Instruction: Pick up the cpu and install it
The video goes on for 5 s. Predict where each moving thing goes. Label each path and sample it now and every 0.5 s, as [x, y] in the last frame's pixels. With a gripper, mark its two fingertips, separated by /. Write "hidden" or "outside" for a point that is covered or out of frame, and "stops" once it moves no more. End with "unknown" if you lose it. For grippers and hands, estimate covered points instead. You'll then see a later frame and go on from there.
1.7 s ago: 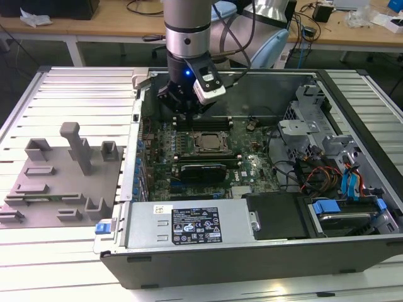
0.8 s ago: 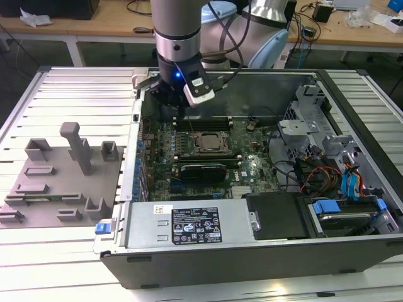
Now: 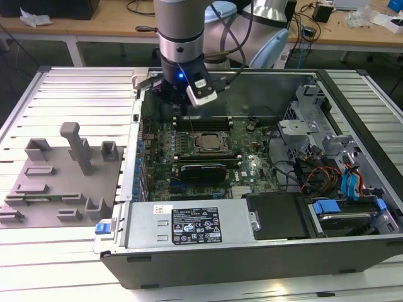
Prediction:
thin metal CPU socket lever: [191, 124] [195, 125] [199, 125] [200, 125] [201, 126] [202, 126] [204, 127] [205, 128] [206, 130] stops
gripper: [185, 114]/[184, 114] [192, 114]/[191, 114] [200, 114]/[200, 114] [202, 114]/[202, 114] [204, 117]/[203, 117] [207, 121]/[207, 121] [208, 124]/[207, 124] [209, 128]/[209, 128] [211, 129]/[210, 129] stops

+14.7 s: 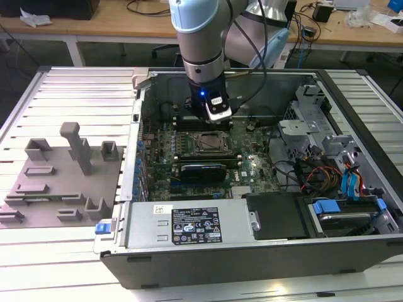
gripper: [215, 128]/[215, 128] [216, 127]/[215, 127] [216, 129]/[215, 129] [215, 132]/[215, 132] [211, 132]/[211, 132] [211, 133]/[210, 133] [211, 138]/[211, 138] [212, 140]/[211, 140] [212, 139]/[212, 139] stops

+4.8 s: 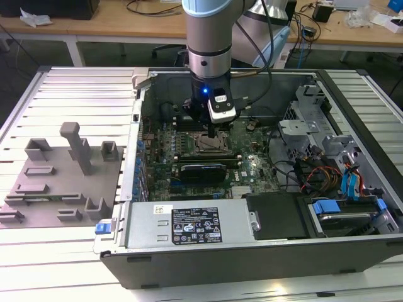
gripper: [212, 136]/[212, 136] [212, 136]/[212, 136] [212, 136]/[212, 136] [212, 136]/[212, 136] [212, 137]/[212, 137] [213, 139]/[212, 139] [213, 141]/[213, 141] [213, 140]/[213, 140] [213, 139]/[213, 139] [214, 143]/[214, 143] [214, 145]/[214, 145]

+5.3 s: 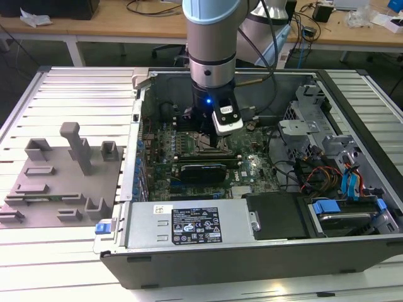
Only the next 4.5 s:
gripper: [214, 145]/[214, 145] [214, 145]/[213, 145] [212, 146]/[212, 146] [209, 149]/[209, 149] [208, 150]/[207, 150] [206, 150]/[206, 150] [205, 151]/[205, 151] [204, 151]/[204, 151] [200, 152]/[200, 152] [199, 151]/[199, 151]

